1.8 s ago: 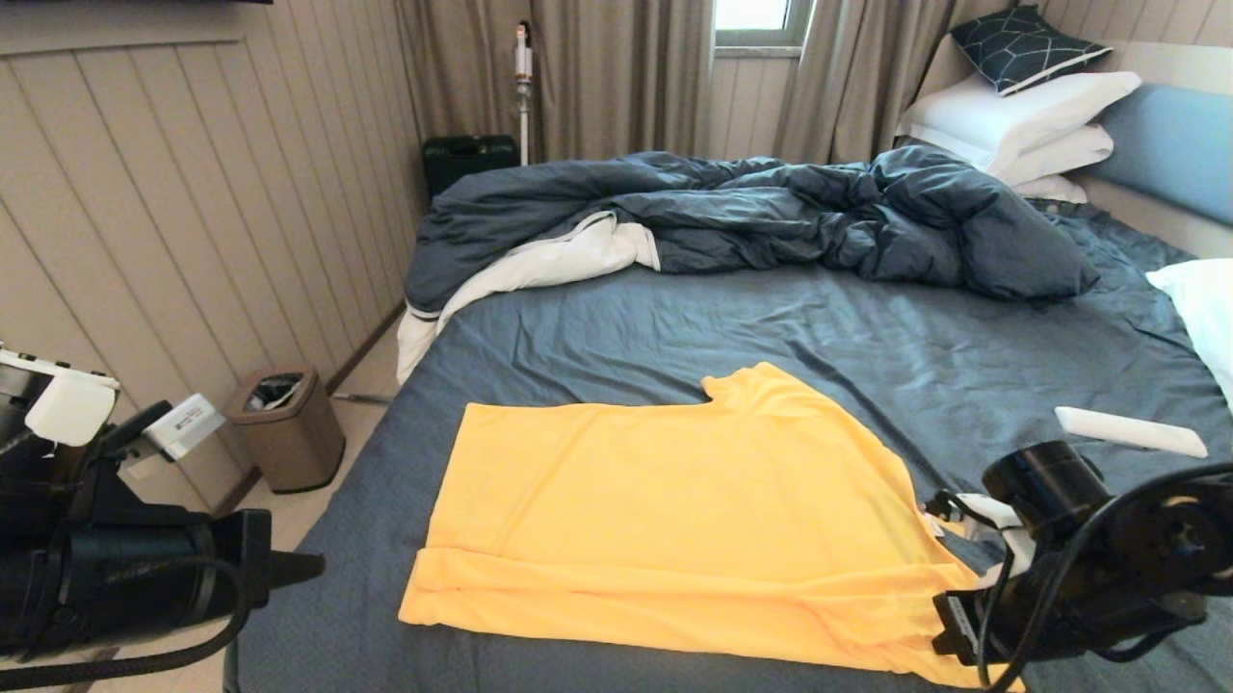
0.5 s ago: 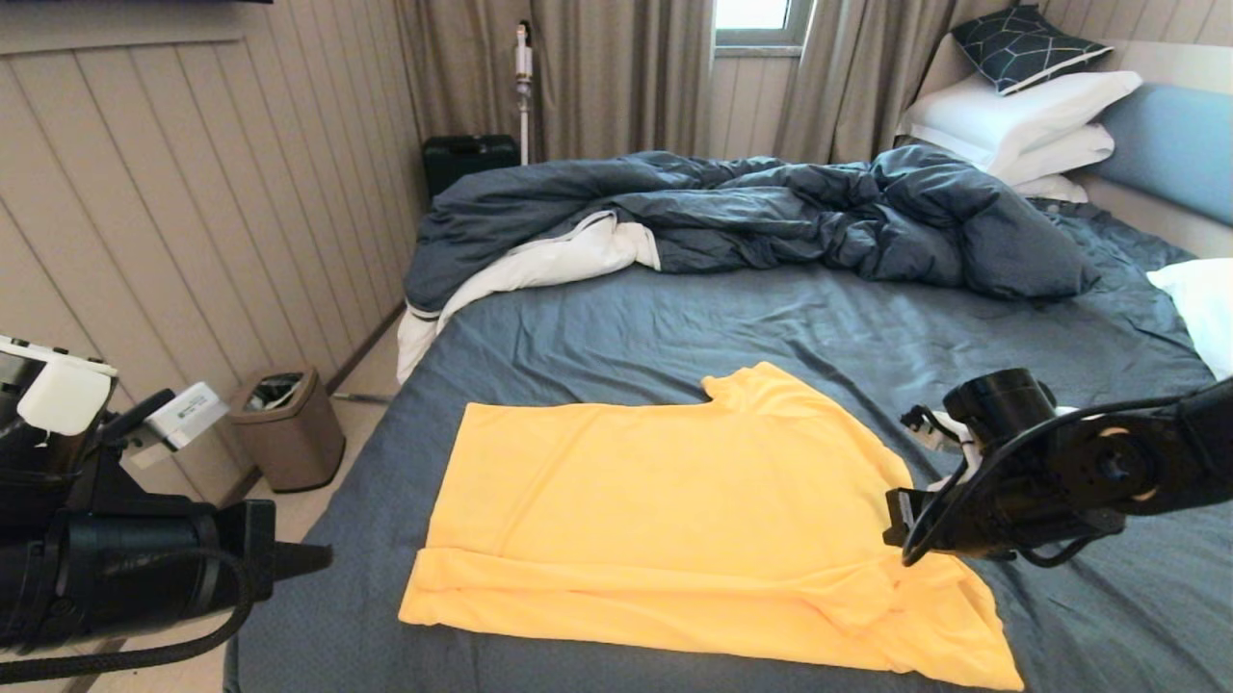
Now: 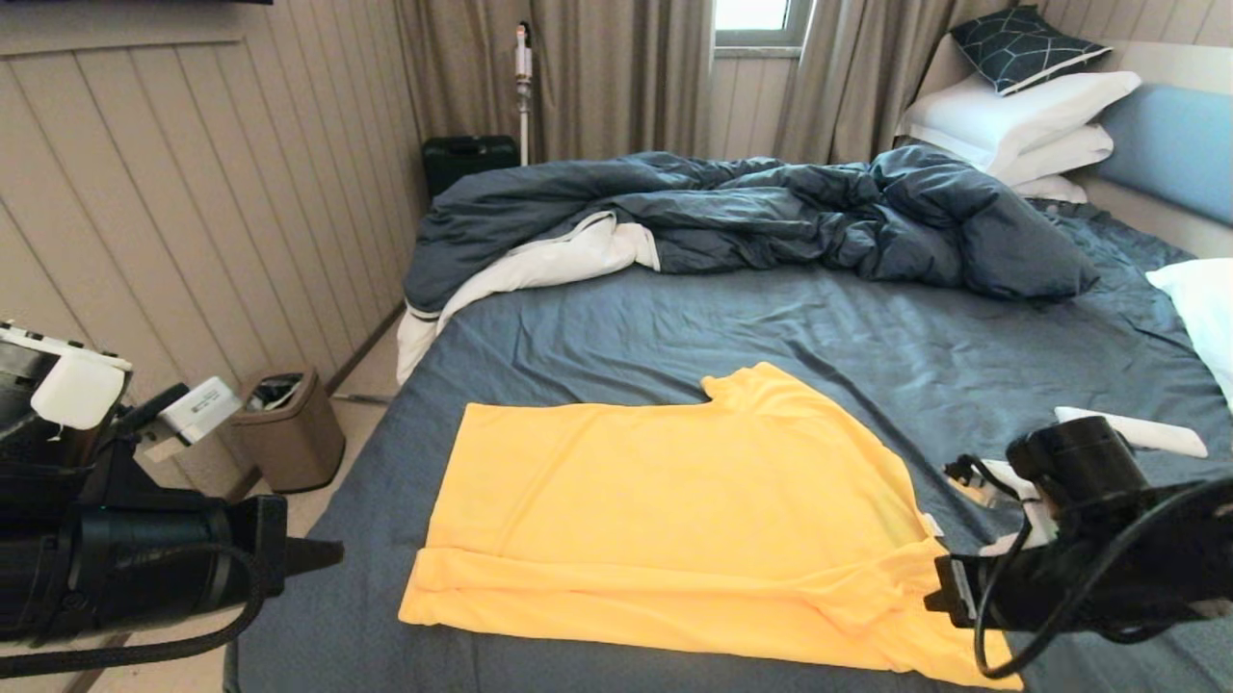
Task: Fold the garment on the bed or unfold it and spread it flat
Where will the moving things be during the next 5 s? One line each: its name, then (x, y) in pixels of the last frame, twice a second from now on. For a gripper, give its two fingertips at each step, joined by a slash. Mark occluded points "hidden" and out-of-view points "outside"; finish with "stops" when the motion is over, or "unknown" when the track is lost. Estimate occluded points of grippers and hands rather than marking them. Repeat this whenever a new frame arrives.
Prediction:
robot's left gripper: (334, 557)/(337, 557) (422, 573)/(425, 573) (511, 586)/(513, 586) (571, 601)/(573, 601) (605, 617)/(608, 618) (626, 632)/(628, 633) (608, 627)/(610, 628) (593, 580)/(595, 581) (568, 576)/(570, 576) (563, 568)/(565, 569) (574, 590)/(576, 590)
robot's right gripper: (926, 606)/(929, 606) (852, 631)/(855, 631) (794, 621)/(797, 620) (757, 599)/(759, 599) (743, 566)/(745, 565) (744, 556)/(746, 556) (772, 576)/(775, 576) (801, 569)/(804, 569) (817, 569)/(820, 569) stops

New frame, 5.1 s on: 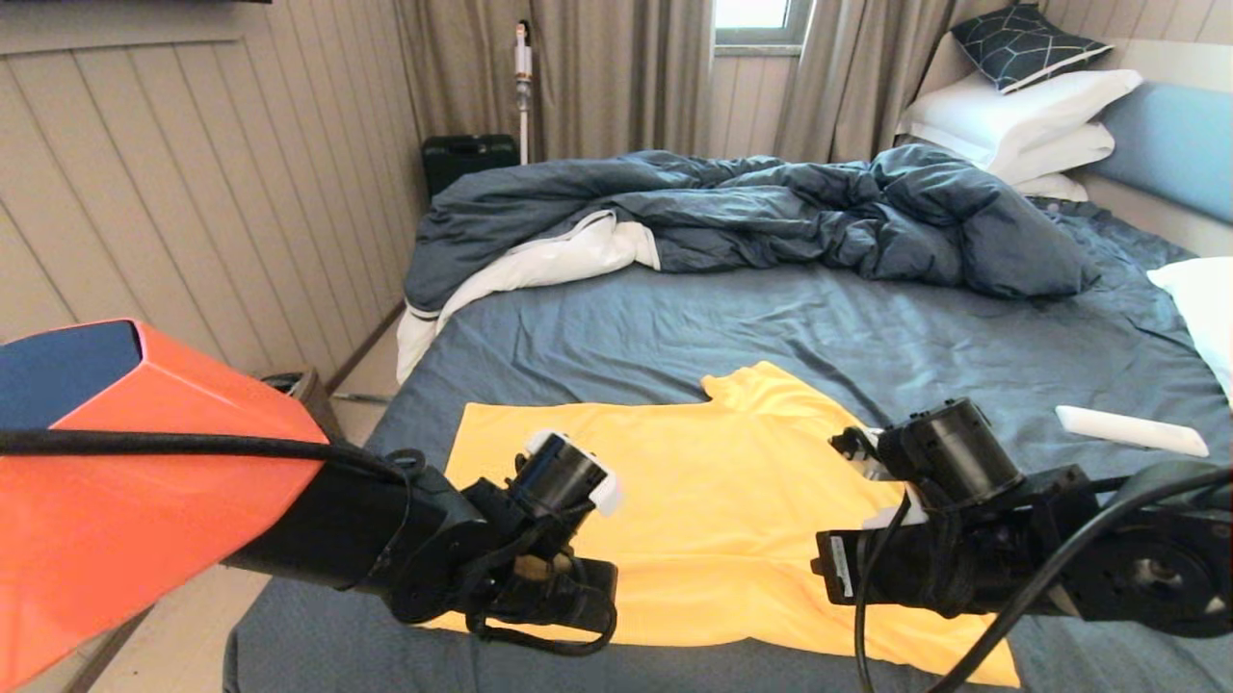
robot's left gripper: (576, 593)/(577, 593) (580, 599)/(582, 600) (574, 588)/(576, 588) (589, 581)/(590, 582) (590, 591)/(592, 591) (557, 577)/(559, 577) (552, 543)/(554, 543) (538, 515)/(540, 515) (512, 520)/(514, 520) (447, 452)/(448, 452) (434, 384)/(435, 384)
robot's right gripper: (818, 568)/(820, 568) (820, 575)/(823, 575) (824, 579)/(826, 578) (824, 578)/(826, 578) (827, 576)/(829, 576) (816, 572)/(819, 571) (818, 577)/(821, 577) (823, 584)/(825, 584) (852, 559)/(855, 559) (920, 467)/(923, 468) (930, 422)/(933, 423)

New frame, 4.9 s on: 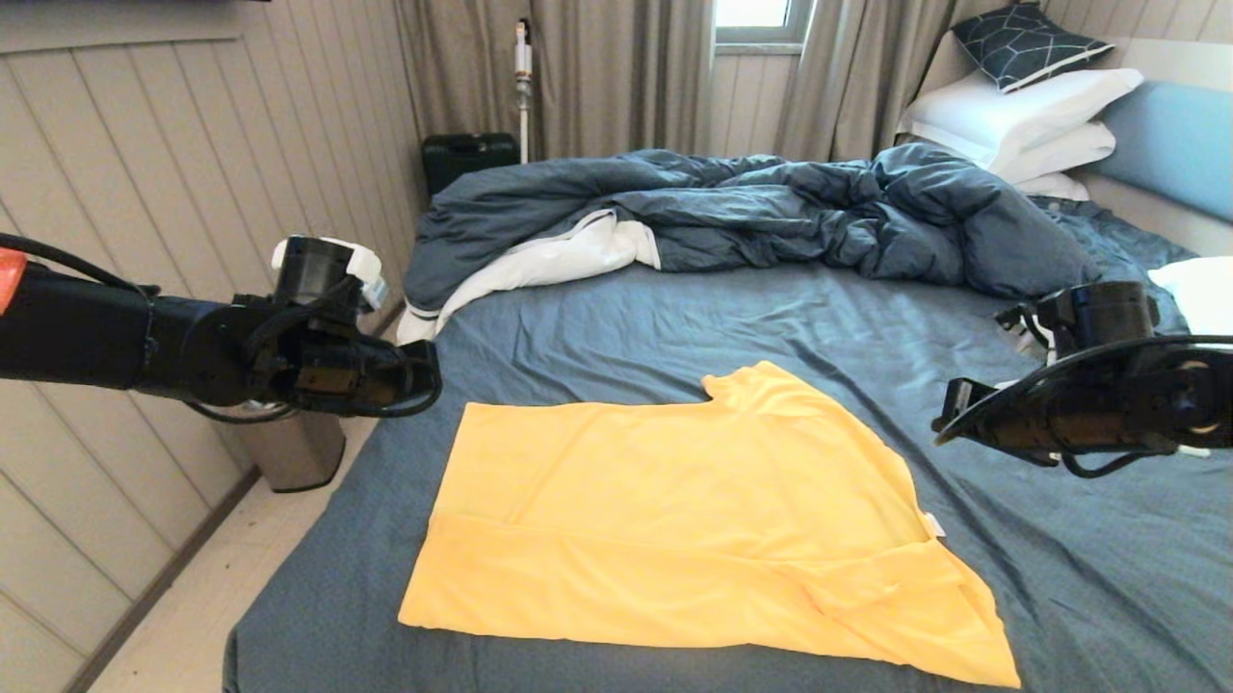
robot's left gripper: (430, 389)/(431, 388) (448, 378)/(466, 372) (437, 378)/(481, 360) (436, 411)/(489, 391) (444, 427)/(500, 407) (458, 427)/(509, 410) (487, 421)/(492, 419) stops
robot's right gripper: (932, 427)/(934, 428) (908, 404)/(922, 409) (875, 386)/(922, 406) (861, 388)/(919, 413) (858, 396)/(922, 423) (858, 400)/(924, 428) (861, 401)/(928, 430) (850, 398)/(914, 426) (814, 403)/(876, 428) (811, 405)/(871, 430) (805, 401)/(864, 429)

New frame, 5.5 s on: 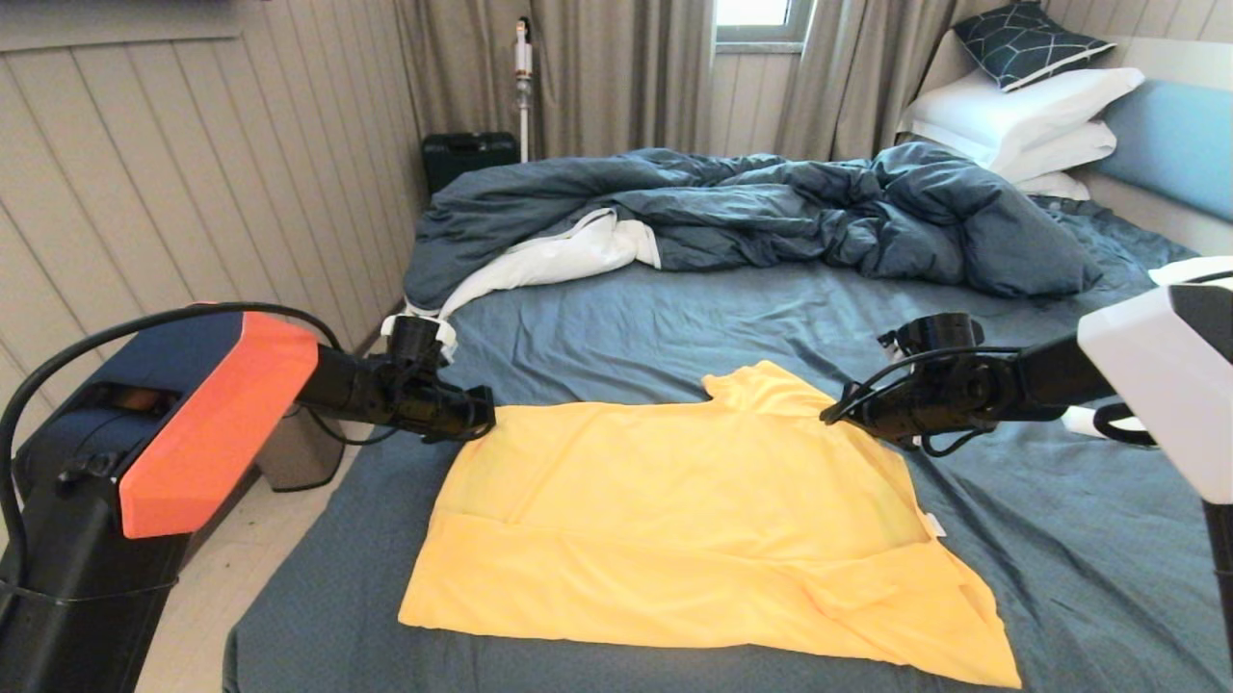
robot's left gripper: (489, 424)/(490, 423) (487, 417)/(488, 417) (477, 426)/(478, 426) (460, 433)/(461, 432) (448, 445)/(450, 445) (441, 459)/(442, 459) (430, 439)/(431, 439) (433, 418)/(434, 418) (436, 404)/(438, 403) (427, 427)/(429, 427) (423, 457)/(424, 456)
robot's right gripper: (822, 417)/(848, 429) (839, 417)/(841, 418) (848, 427)/(850, 428) (873, 438)/(875, 439) (879, 450)/(882, 451) (892, 458)/(894, 459) (904, 458)/(906, 459) (903, 459)/(905, 459) (901, 456)/(903, 457) (906, 461)/(908, 462) (905, 477)/(908, 478)

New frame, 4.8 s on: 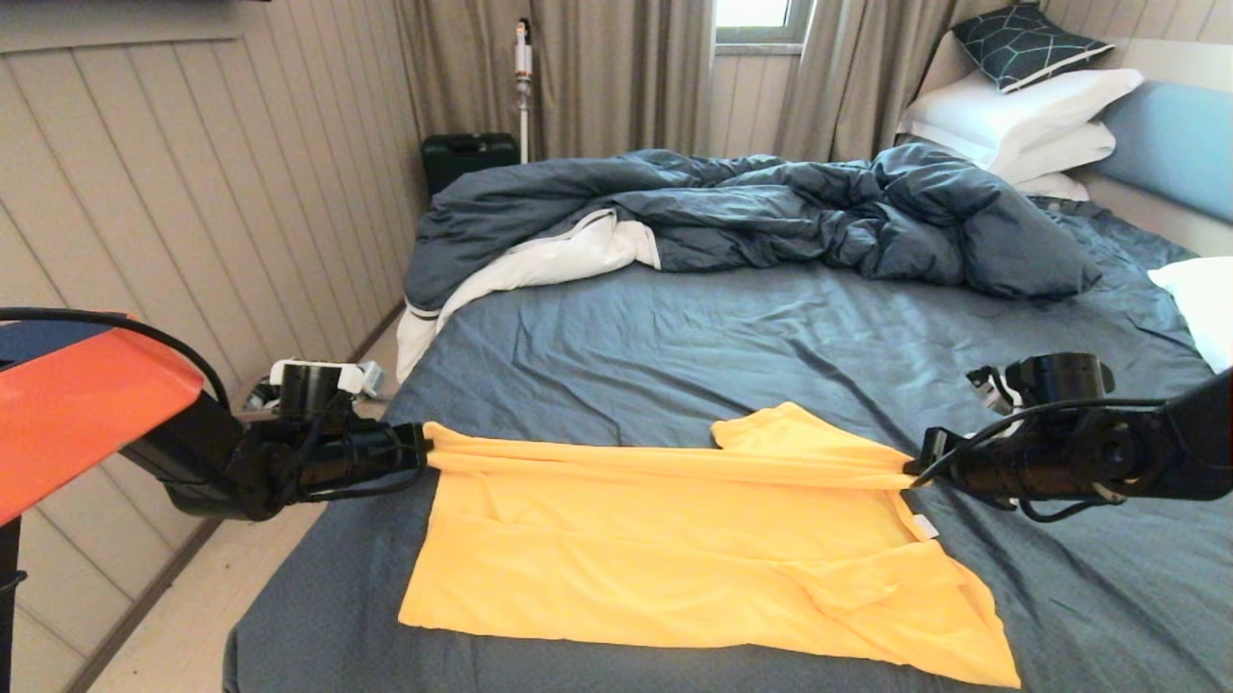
robot's left gripper: (424, 448)/(425, 447) (423, 464)/(425, 463) (404, 463)/(443, 453) (380, 452)/(435, 437) (369, 430)/(403, 420) (365, 440)/(367, 440) (361, 442)/(362, 442) (363, 444)/(364, 443) (362, 445)/(364, 444) (363, 447)/(364, 446) (360, 455)/(361, 454)
robot's right gripper: (907, 471)/(909, 472) (905, 480)/(907, 481) (888, 460)/(928, 477) (876, 420)/(932, 445) (832, 403)/(891, 427) (799, 404)/(858, 427) (781, 407)/(839, 429) (771, 407)/(828, 429) (766, 411)/(818, 430) (788, 421)/(791, 422) (799, 423)/(801, 424)

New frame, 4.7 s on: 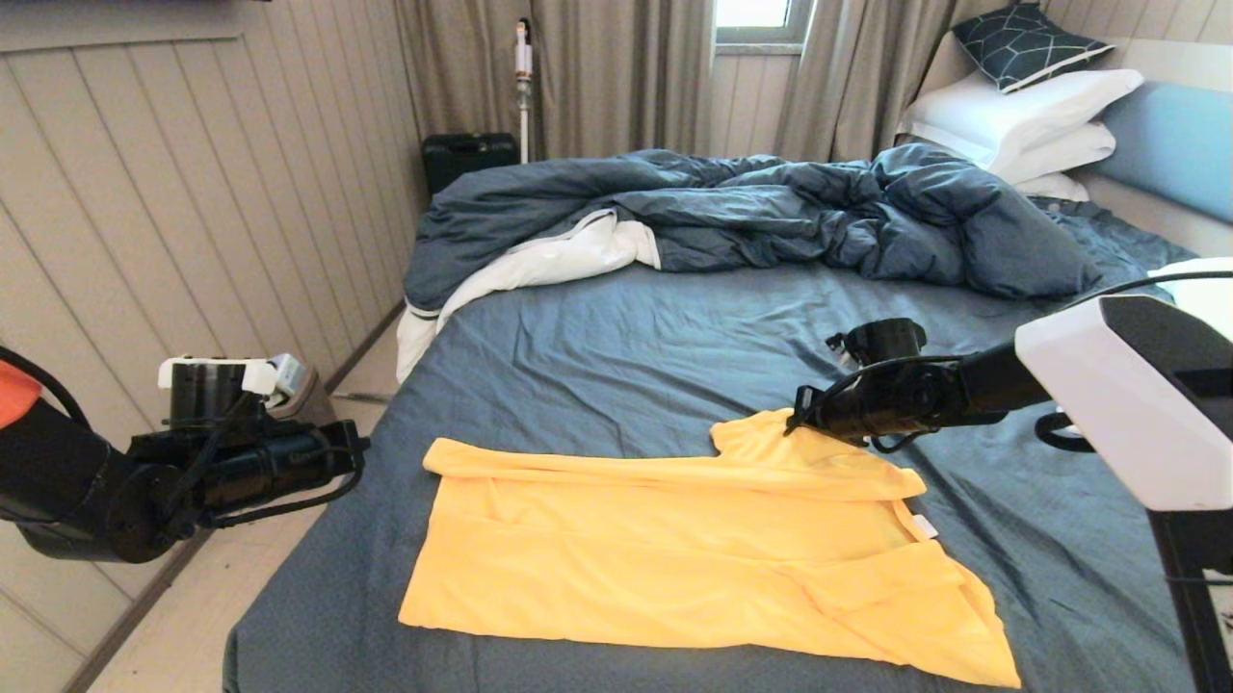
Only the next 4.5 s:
robot's left gripper: (363, 448)/(364, 448) (356, 458)/(358, 457) (348, 463)/(349, 463) (351, 464)/(353, 463) (352, 467)/(354, 466) (354, 474)/(355, 473) (356, 474)/(358, 473) (357, 471)/(359, 471) (369, 457)/(371, 457) (420, 441)/(421, 441)
robot's right gripper: (790, 422)/(792, 422) (808, 426)/(810, 427) (836, 443)/(838, 443) (875, 483)/(877, 484) (884, 532)/(886, 532) (904, 561)/(906, 562) (906, 576)/(912, 578) (890, 550)/(939, 561) (879, 482)/(944, 498) (826, 484)/(896, 498)

